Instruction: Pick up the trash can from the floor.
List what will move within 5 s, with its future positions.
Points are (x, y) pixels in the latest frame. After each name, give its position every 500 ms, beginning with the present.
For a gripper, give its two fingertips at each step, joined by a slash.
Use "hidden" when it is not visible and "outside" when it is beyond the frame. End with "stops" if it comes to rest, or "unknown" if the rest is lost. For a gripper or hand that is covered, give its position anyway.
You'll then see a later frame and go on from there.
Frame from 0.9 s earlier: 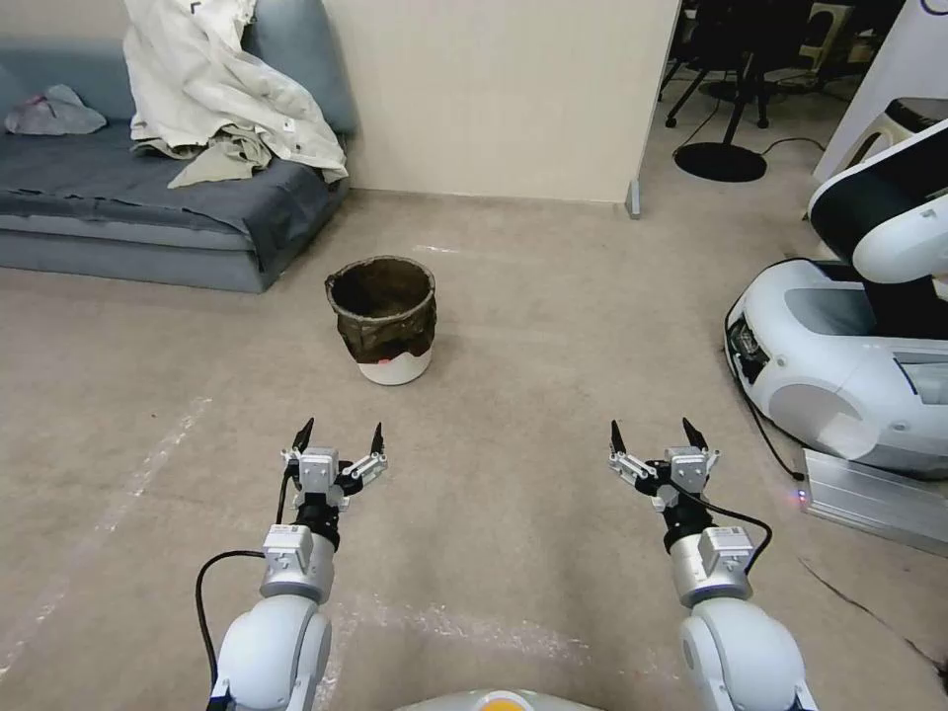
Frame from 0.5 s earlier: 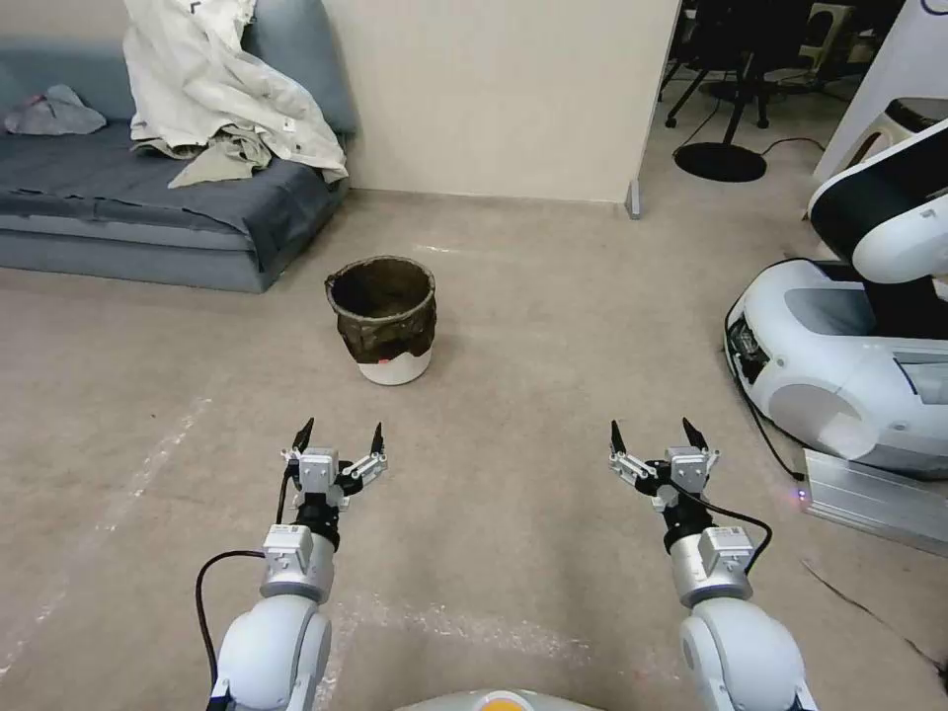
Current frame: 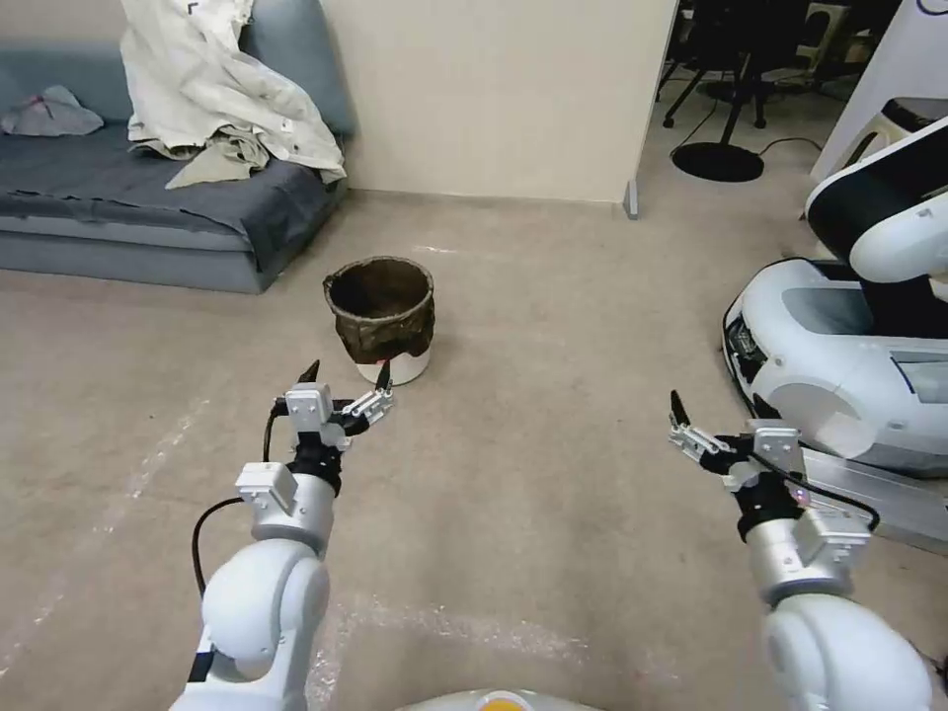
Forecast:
trash can with dark liner: (385, 320) (385, 320) (389, 319) (425, 315) (451, 313) (452, 324) (451, 346) (449, 380) (448, 409) (447, 419) (447, 419)
robot's left gripper: (319, 359)/(389, 356) (306, 373)/(376, 370) (303, 379)/(372, 375) (299, 382)/(369, 377) (295, 383)/(366, 377) (292, 382)/(364, 376) (287, 380)/(360, 373) (291, 377)/(361, 370) (294, 376)/(364, 370) (317, 385)/(379, 374) (367, 380)/(416, 372)
robot's right gripper: (757, 393)/(676, 390) (754, 389)/(677, 386) (750, 385)/(674, 382) (746, 381)/(671, 378) (738, 377)/(665, 377) (732, 377)/(660, 377) (728, 376)/(656, 378) (726, 377)/(654, 378) (726, 377)/(654, 378) (725, 373)/(654, 375) (742, 378)/(668, 378)

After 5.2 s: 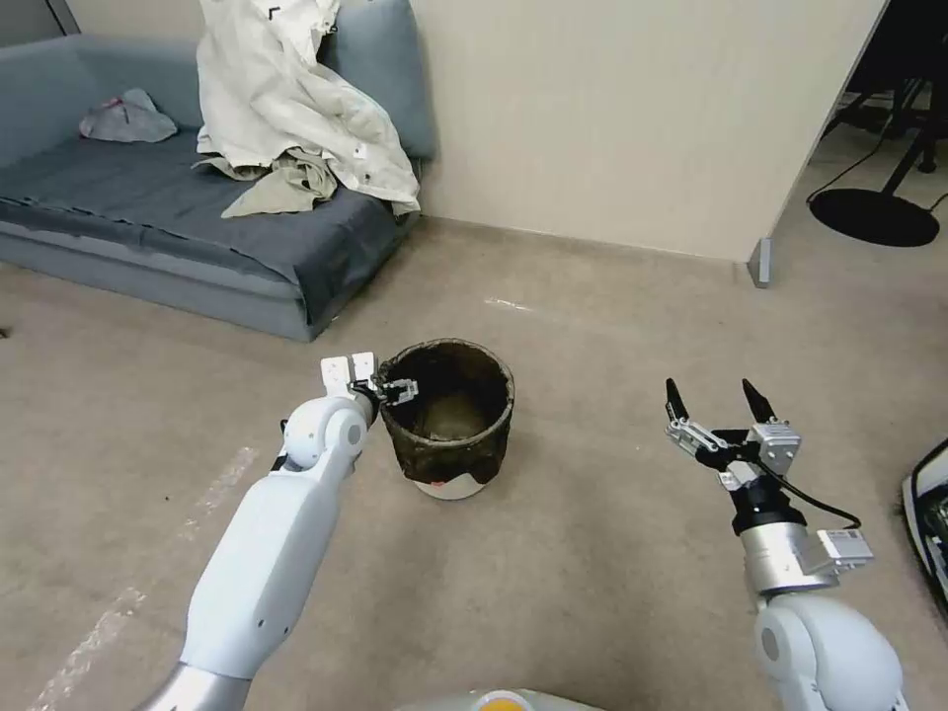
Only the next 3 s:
trash can with dark liner: (447, 419) (447, 419) (446, 419) (443, 418) (437, 405) (433, 393) (428, 398)
robot's left gripper: (367, 384)/(415, 378) (364, 398)/(410, 391) (368, 405)/(406, 397) (383, 401)/(392, 399) (383, 378)/(383, 378) (364, 373)/(365, 373) (362, 377)/(363, 377)

